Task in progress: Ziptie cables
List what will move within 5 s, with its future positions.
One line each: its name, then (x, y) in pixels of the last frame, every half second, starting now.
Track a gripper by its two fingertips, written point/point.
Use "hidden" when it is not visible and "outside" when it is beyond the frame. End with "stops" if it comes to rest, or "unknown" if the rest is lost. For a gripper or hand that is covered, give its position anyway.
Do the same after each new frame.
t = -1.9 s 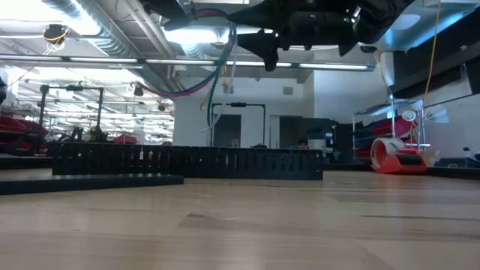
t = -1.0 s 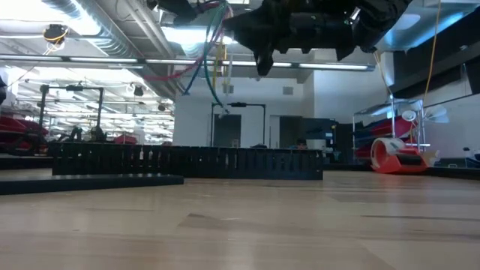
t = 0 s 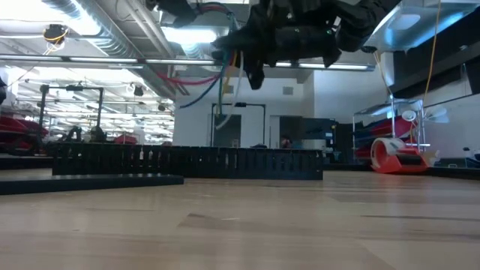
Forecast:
multicolored cable bundle: (231, 42) (232, 60) (227, 82) (219, 120) (212, 136) (208, 136) (198, 152) (191, 150) (189, 154) stops
black slotted cable duct: (183, 162) (183, 162) (183, 162) (181, 161) (177, 161) (179, 161) (177, 161) (171, 157) (167, 160) (161, 160) (161, 160)
robot's left gripper: (192, 19)/(193, 19) (166, 30)/(166, 30) (133, 88)/(132, 87) (117, 126)/(116, 126) (108, 149)/(107, 149) (112, 141)/(112, 141) (91, 156)/(85, 157) (130, 117)/(125, 114) (138, 146)/(138, 145) (126, 158)/(126, 158) (130, 156)/(131, 155)
robot's right gripper: (213, 43)/(212, 54) (235, 77)/(235, 78) (273, 100)/(273, 101) (275, 141)/(275, 141) (261, 154)/(261, 154) (257, 151)/(257, 151) (254, 164)/(254, 163) (246, 152)/(246, 151) (243, 148)/(243, 148) (263, 117)/(262, 120) (264, 141)/(263, 142)

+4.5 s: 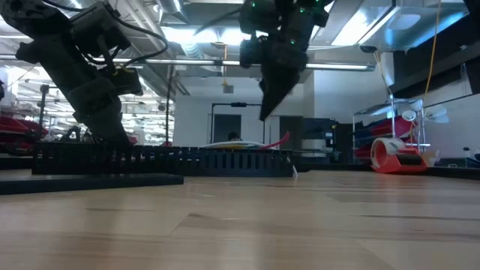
multicolored cable bundle: (185, 154) (186, 154) (187, 154) (187, 153) (188, 152) (190, 148) (193, 154) (193, 158) stops
robot's left gripper: (126, 158)/(126, 158) (130, 156)/(131, 155) (131, 156)/(131, 155) (131, 156)/(131, 155) (134, 154)/(135, 152) stops
robot's right gripper: (263, 117)/(262, 120) (264, 141)/(263, 142) (272, 142)/(272, 138) (279, 136)/(279, 136) (284, 165)/(289, 167) (286, 163)/(287, 163) (298, 167)/(298, 167) (305, 175)/(304, 171) (283, 137)/(281, 138) (279, 153)/(276, 151) (282, 175)/(281, 170)

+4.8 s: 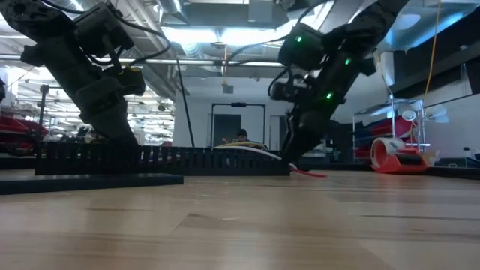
black slotted cable duct: (163, 160) (163, 160) (163, 160) (163, 160) (163, 160) (164, 160) (170, 157) (153, 160) (145, 161) stops
robot's left gripper: (136, 153)/(136, 151) (136, 153)/(136, 151) (136, 152)/(136, 151) (136, 152)/(136, 151) (136, 152)/(136, 151) (136, 152)/(136, 151) (138, 151)/(138, 149) (110, 163)/(107, 162) (110, 156)/(107, 154) (113, 154)/(111, 153) (115, 153)/(113, 153)
robot's right gripper: (283, 164)/(281, 160) (289, 170)/(289, 169) (291, 159)/(291, 159) (296, 167)/(295, 163) (264, 143)/(261, 138) (267, 155)/(265, 153) (281, 130)/(281, 130) (270, 153)/(270, 153) (275, 134)/(273, 135) (269, 148)/(268, 147) (292, 148)/(292, 148)

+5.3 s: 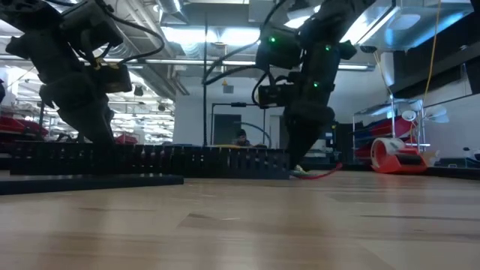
robot's left gripper: (115, 153)/(113, 152) (122, 128)/(115, 123) (155, 122)/(149, 118) (152, 163)/(149, 164) (150, 172)/(149, 174) (158, 167)/(156, 166) (171, 107)/(168, 100) (65, 86)/(58, 66) outside outside outside
robot's right gripper: (290, 169)/(290, 169) (292, 167)/(291, 165) (261, 133)/(263, 133) (254, 142)/(264, 146) (283, 148)/(284, 148) (284, 154)/(288, 154) (282, 136)/(285, 137) (280, 127)/(278, 130) (285, 115)/(280, 125) (282, 118)/(279, 126) (283, 118)/(279, 127)

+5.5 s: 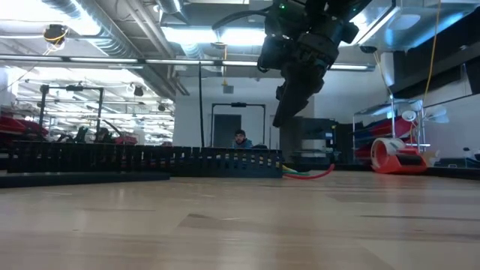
long flat black duct cover: (54, 179) (56, 180) (71, 181) (84, 178) (84, 178) (105, 179) (156, 182) (208, 184) (241, 186) (248, 185) (255, 185)
robot's left gripper: outside outside outside outside (43, 45)/(40, 32) (57, 44)/(56, 35) (56, 42)/(52, 34) (52, 40)/(46, 31) (34, 41)/(27, 30) stops
robot's right gripper: (279, 117)/(276, 125) (278, 117)/(275, 125) (283, 111)/(278, 117) (259, 81)/(252, 88) (213, 100)/(212, 106) (156, 151)/(164, 154) (280, 180)/(280, 180) (245, 94)/(245, 101) (128, 137)/(143, 143) (109, 198)/(131, 189) (120, 201)/(130, 192)

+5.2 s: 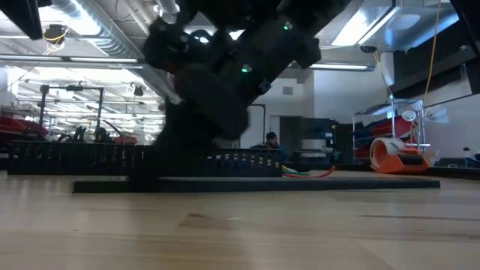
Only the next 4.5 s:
long flat black duct cover: (257, 184) (266, 183) (266, 183) (266, 184) (264, 185) (267, 184) stops
robot's left gripper: (37, 35)/(28, 24) (99, 31)/(97, 23) (85, 27)/(78, 8) (84, 28)/(77, 9) stops
robot's right gripper: (133, 179)/(142, 174) (196, 107)/(196, 109) (149, 132)/(156, 140) (151, 173)/(162, 171) (150, 151)/(158, 158) (155, 192)/(164, 185) (152, 180)/(163, 173) (143, 163)/(158, 159) (150, 200)/(161, 192) (153, 229)/(163, 220)

